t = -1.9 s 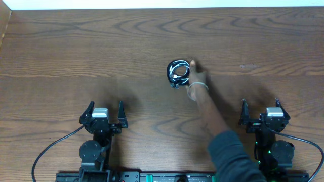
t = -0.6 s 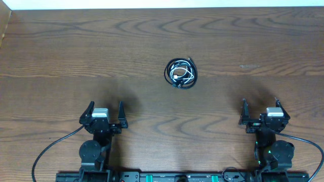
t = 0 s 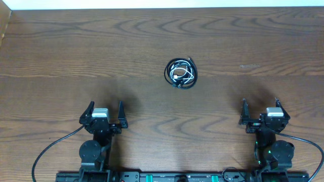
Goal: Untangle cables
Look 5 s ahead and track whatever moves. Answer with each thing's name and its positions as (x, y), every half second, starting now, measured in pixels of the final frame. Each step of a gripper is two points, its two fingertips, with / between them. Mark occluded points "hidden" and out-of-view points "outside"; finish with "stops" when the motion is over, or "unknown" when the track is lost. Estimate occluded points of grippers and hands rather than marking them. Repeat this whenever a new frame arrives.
robot's left gripper: (95, 102)/(122, 103) (95, 102)/(122, 103) (94, 101)/(121, 101) (91, 103)/(121, 105) (119, 89)/(143, 90) (120, 82)/(142, 79) (115, 85)/(137, 79) (115, 85)/(137, 79) (116, 85)/(138, 79) (120, 85)/(140, 79) (120, 85)/(140, 79)
robot's right gripper: (245, 102)/(274, 101) (243, 102)/(273, 100) (252, 98)/(287, 91) (245, 82)/(279, 70) (213, 75)/(233, 68) (188, 66)/(208, 59) (180, 79)/(193, 73) (181, 77)/(187, 73) (182, 73)/(182, 73) (181, 45)/(181, 45) (176, 48)/(188, 42)

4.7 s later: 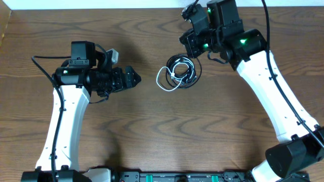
white cable: (177, 75) (177, 75) (178, 75) (178, 75) (180, 73) (171, 71) (173, 72) (174, 54) (171, 55) (172, 53) (175, 49)
black cable: (183, 72) (183, 72) (183, 72) (183, 72) (183, 72) (172, 76) (170, 85) (170, 67) (168, 76) (172, 71) (179, 76)
robot's left gripper: (120, 85)/(140, 79) (123, 84)/(143, 79) (147, 89)/(167, 88) (155, 78)/(167, 78) (166, 79)/(166, 79) (173, 47)/(174, 47) (174, 32)/(175, 33) (176, 11)/(176, 11) (180, 7)/(181, 7) (181, 8)/(182, 8) (183, 7)/(184, 7)
robot's right gripper: (180, 40)/(180, 40) (168, 59)/(189, 50) (190, 50)/(212, 51) (197, 56)/(220, 58) (197, 56)/(220, 58) (195, 56)/(218, 57) (190, 58)/(213, 58) (190, 57)/(212, 58) (183, 52)/(201, 55) (179, 62)/(182, 63) (198, 61)/(198, 61)

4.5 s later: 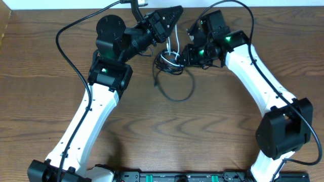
white cable: (172, 53) (175, 49) (178, 45) (181, 42) (185, 41) (181, 39) (186, 42) (186, 42) (185, 37) (220, 56) (220, 40)
black cable: (172, 71) (179, 76) (186, 81) (192, 86) (194, 86) (192, 83) (192, 83) (192, 83) (192, 83) (204, 79) (206, 82)
robot's left gripper: (181, 8)/(182, 8) (183, 7)/(184, 7) outside outside outside outside outside outside outside (148, 40)/(155, 31) (155, 56)/(166, 46)
robot's right gripper: (179, 62)/(182, 63) (198, 61)/(198, 61) (194, 60)/(194, 60) (209, 52)/(209, 52) (225, 68)/(226, 68) (193, 59)/(211, 60) (168, 46)/(184, 36) (173, 32)/(184, 25) (182, 25)/(182, 25) outside outside

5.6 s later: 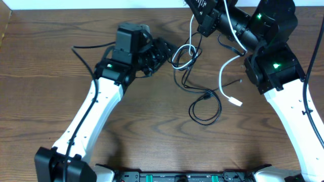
white cable: (207, 53) (207, 52) (201, 47) (207, 42) (221, 35) (224, 39) (225, 46) (221, 49) (216, 48) (210, 47) (210, 47)
black cable: (198, 84) (197, 85) (194, 86) (194, 86) (198, 84) (203, 85) (208, 88) stops
robot's left gripper: (168, 57)/(177, 48) (175, 63)/(180, 58) (160, 67)/(161, 66) (155, 67)/(157, 65) (166, 51)/(176, 44) (163, 60)/(173, 53) (164, 60)/(174, 54) (164, 61)/(174, 55) (162, 62)/(172, 56) stops
robot's right gripper: outside outside outside outside outside outside outside (228, 36)/(230, 36) (219, 44)/(246, 47) (210, 51)/(234, 54) (206, 55)/(226, 60)

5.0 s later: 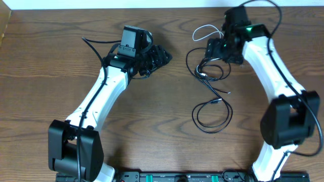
white cable: (210, 47) (199, 46) (188, 46) (173, 49) (184, 66) (179, 64) (181, 64) (182, 64) stops
black cable: (210, 89) (203, 81) (197, 73) (190, 66) (196, 70) (194, 71) (192, 69) stops
robot's left gripper: (161, 63)/(172, 57) (161, 63)/(172, 57) (162, 62)/(171, 57) (171, 45)/(175, 40) (175, 50)/(179, 42) (176, 49)/(179, 41) (186, 49)/(190, 43) (174, 55)/(179, 50) (158, 65)/(167, 60) (164, 61)/(181, 61) (166, 61)/(181, 65)
robot's right gripper: (206, 55)/(226, 60) (205, 58)/(205, 58) (199, 28)/(199, 28) (198, 38)/(198, 38) (194, 34)/(194, 34) (192, 38)/(192, 38) (193, 28)/(193, 28) (198, 27)/(198, 27) (208, 26)/(208, 26) (207, 28)/(207, 28) (203, 29)/(203, 29)

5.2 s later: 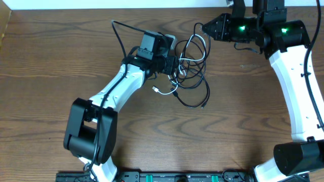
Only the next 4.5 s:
white cable: (184, 64) (186, 62) (180, 52) (168, 41) (154, 49) (152, 49) (152, 49) (153, 49) (158, 52) (153, 49)
black cable: (193, 68) (194, 69) (193, 70) (189, 72) (180, 78) (178, 79) (177, 80) (176, 81) (183, 79) (193, 76)
robot's left gripper: (171, 61)/(178, 63) (179, 62)/(180, 63) (167, 26)/(168, 26) (146, 9)/(146, 9) (147, 9)/(148, 9) (155, 9)/(156, 9) (151, 5)/(151, 5) (150, 6)/(151, 6) outside outside
robot's right gripper: (203, 29)/(203, 29) (212, 35)/(212, 35) (235, 46)/(235, 46) (231, 63)/(231, 63) (209, 58)/(225, 65) (192, 48)/(197, 53) (165, 58)/(174, 65) (162, 66)/(162, 66) (201, 64)/(201, 64) (222, 70)/(222, 70)

